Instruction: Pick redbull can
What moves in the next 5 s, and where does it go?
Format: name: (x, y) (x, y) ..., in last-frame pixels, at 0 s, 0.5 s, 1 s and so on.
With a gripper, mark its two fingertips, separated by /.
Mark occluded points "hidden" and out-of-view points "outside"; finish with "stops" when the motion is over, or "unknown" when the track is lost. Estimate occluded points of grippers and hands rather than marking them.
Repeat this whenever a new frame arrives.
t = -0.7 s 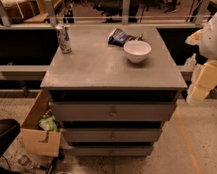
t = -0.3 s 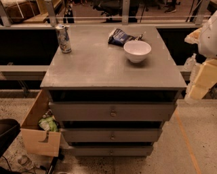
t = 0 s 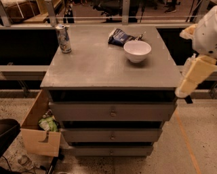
robot gripper: (180, 94)/(181, 35) (147, 70)/(159, 16) (128, 55)/(145, 8) (116, 43)/(136, 5) (103, 32)/(127, 1) (89, 35)/(114, 5) (76, 35)/(102, 10) (66, 36)/(91, 14) (62, 37)/(86, 16) (58, 39)/(83, 19) (52, 40)/(76, 21)

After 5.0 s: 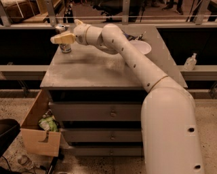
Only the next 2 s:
robot gripper: (52, 40)/(76, 21) (51, 35)/(65, 24) (51, 32)/(59, 25) (51, 32)/(57, 26) (50, 31)/(57, 25)

